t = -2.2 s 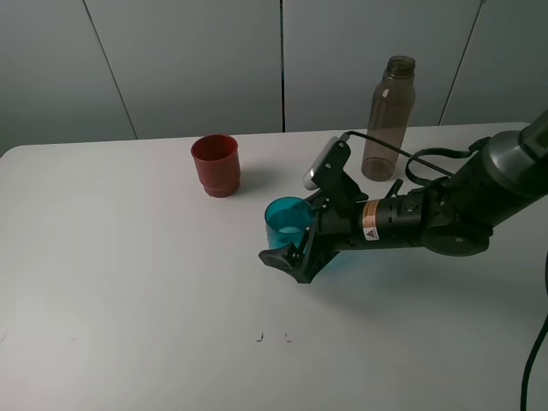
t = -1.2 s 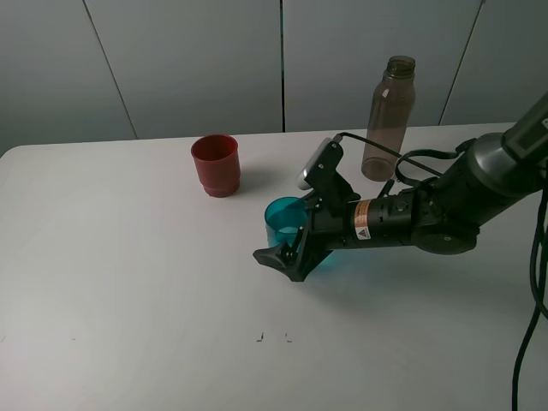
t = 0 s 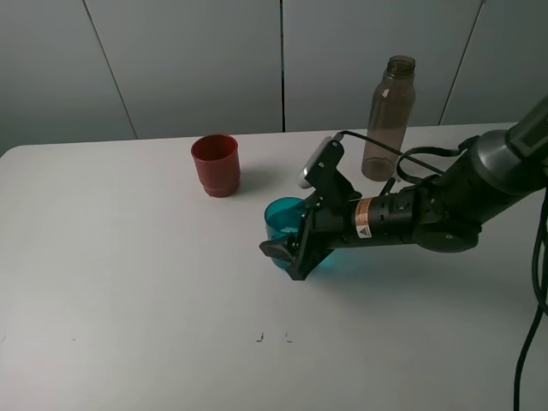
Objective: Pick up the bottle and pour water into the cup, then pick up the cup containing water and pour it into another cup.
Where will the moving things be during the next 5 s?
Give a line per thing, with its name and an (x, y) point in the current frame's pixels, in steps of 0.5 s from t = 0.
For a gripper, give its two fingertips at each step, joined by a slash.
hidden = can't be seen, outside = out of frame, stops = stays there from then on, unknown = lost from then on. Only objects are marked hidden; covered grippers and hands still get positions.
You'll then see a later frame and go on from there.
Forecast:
teal translucent cup: (288, 234) (289, 177) (282, 110) (267, 87) (252, 83) (245, 86) (244, 88) (240, 92) stops
black robot gripper: (260, 246)/(276, 218) (259, 183)/(274, 165) (250, 112)/(267, 102) (238, 87)/(254, 80) (224, 86)/(241, 77) (218, 92)/(235, 79) (220, 100)/(236, 80) (218, 106)/(233, 81) (220, 115)/(228, 80) (228, 122)/(230, 76) (231, 124)/(232, 71)

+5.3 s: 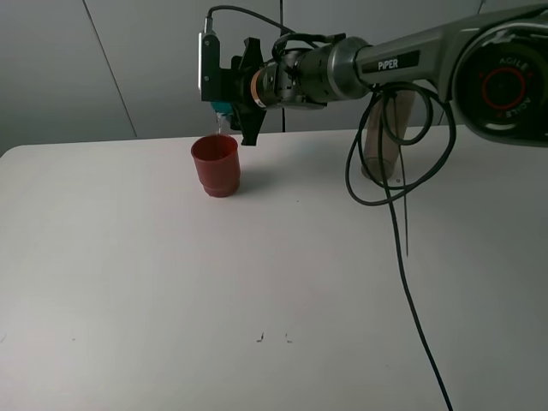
teal translucent cup: (238, 92) (235, 87) (235, 87) (235, 87) (235, 87) (231, 89) (225, 91) (225, 91) (225, 89) (227, 78) (228, 67)
black robot gripper: (233, 125)/(233, 68) (233, 118)/(230, 60) (237, 118)/(225, 61) (240, 118)/(223, 62) (242, 117)/(220, 63) (240, 118)/(214, 65) (236, 120)/(206, 68) (240, 117)/(205, 69) (244, 112)/(201, 71) (230, 100)/(209, 60) (216, 89)/(216, 50)

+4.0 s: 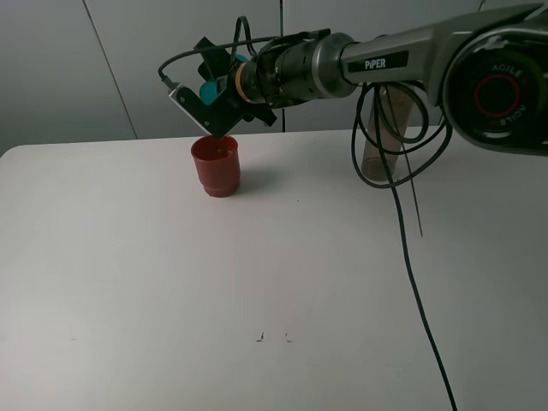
teal translucent cup: (225, 89) (227, 78) (228, 67) (245, 76) (283, 108) (318, 147) (326, 170) (324, 182) (324, 188) stops
black robot gripper: (244, 112)/(201, 71) (230, 100)/(209, 60) (216, 89)/(216, 50) (219, 92)/(228, 59) (247, 119)/(257, 93) (285, 163)/(293, 140) (293, 189)/(299, 168) (291, 200)/(297, 179) (291, 206)/(297, 185) (294, 209)/(292, 187) (301, 221)/(293, 198)

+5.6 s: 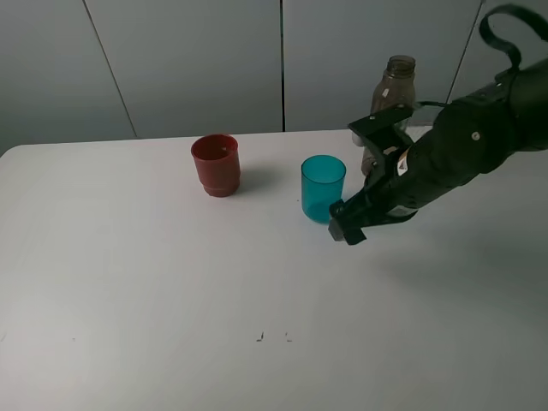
black robot gripper: (349, 242)/(331, 225) (434, 246)/(433, 249) (514, 274)/(527, 293) outside outside outside outside outside outside outside outside

